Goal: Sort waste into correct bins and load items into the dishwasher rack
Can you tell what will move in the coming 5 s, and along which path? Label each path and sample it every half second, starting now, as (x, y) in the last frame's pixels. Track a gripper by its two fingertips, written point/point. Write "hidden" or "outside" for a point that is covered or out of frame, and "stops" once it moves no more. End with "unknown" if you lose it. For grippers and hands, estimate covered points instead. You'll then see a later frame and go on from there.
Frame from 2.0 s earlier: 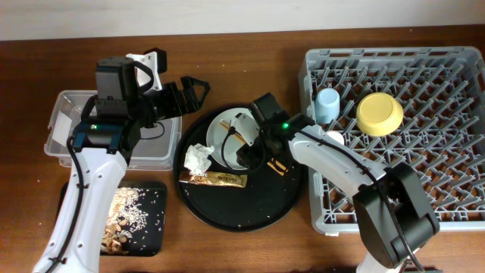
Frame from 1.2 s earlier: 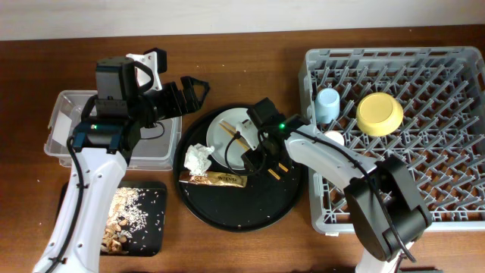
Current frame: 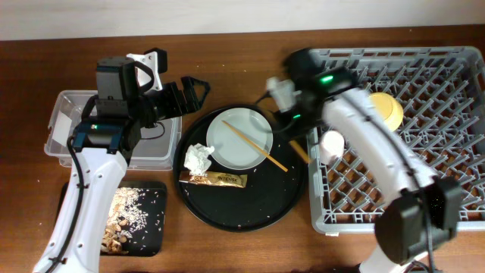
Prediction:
wooden chopstick: (282, 134) (350, 123) (344, 131) stops
wooden chopstick: (255, 146) (255, 146) (255, 146) (254, 145) (255, 138) (304, 111) (346, 115) (343, 129) stops
pale grey plate: (239, 138) (239, 138) (239, 138) (239, 138) (239, 138) (239, 138) (239, 138) (239, 138) (254, 128) (391, 107) (433, 100)
robot's right gripper: (282, 133)/(283, 133) (353, 120)/(354, 120) (290, 123)/(313, 121) (269, 165)/(286, 152) (277, 169)/(279, 168) (321, 133)/(322, 132) (348, 131)/(358, 131) (269, 130)/(282, 128) (271, 141)/(271, 141) (426, 97)/(426, 97) outside

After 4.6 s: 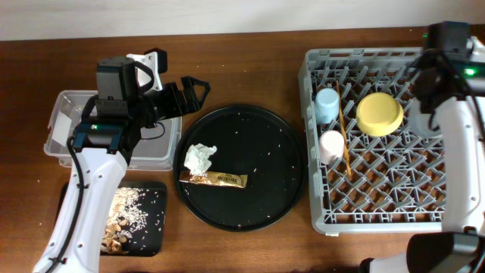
crumpled white napkin: (199, 159) (199, 159) (199, 159) (199, 159) (199, 159) hidden hidden hidden (111, 146) stops
gold coffee sachet: (213, 179) (213, 179) (213, 179) (213, 179) (213, 179) (213, 179) (214, 179) (214, 179) (214, 179) (213, 182) (185, 154)
robot's left gripper: (178, 94)/(208, 86) (178, 94)/(208, 86) (178, 94)/(208, 86) (178, 94)/(208, 86) (191, 164)/(223, 165) (185, 158)/(212, 160) (160, 113)/(161, 113) (123, 141)/(158, 124) (204, 190)/(235, 170) (205, 186)/(221, 172) (220, 160)/(228, 155)
robot's right gripper: (476, 104)/(477, 104) (480, 77)/(480, 77) (324, 75)/(349, 53) (315, 76)/(337, 53) stops

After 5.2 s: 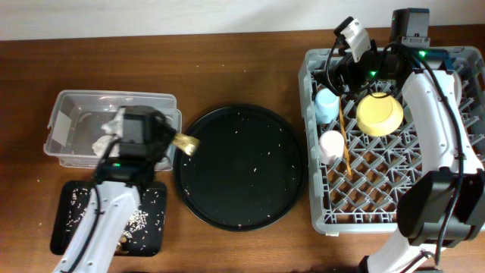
gold coffee sachet: (167, 134) (139, 134) stops
robot's left gripper: (164, 134)/(170, 126) (135, 129)/(159, 106) (139, 127)/(165, 108) (139, 128)/(165, 108) (139, 127)/(165, 108) (139, 127)/(165, 108) (137, 135)/(164, 116) (136, 173)/(164, 168) (134, 171)/(174, 175) (134, 171)/(174, 175) (139, 175)/(177, 178)
robot's right gripper: (315, 76)/(337, 53) (315, 76)/(337, 53) (315, 76)/(337, 53) (341, 155)/(393, 89) (344, 165)/(389, 149) (334, 167)/(374, 162) stops

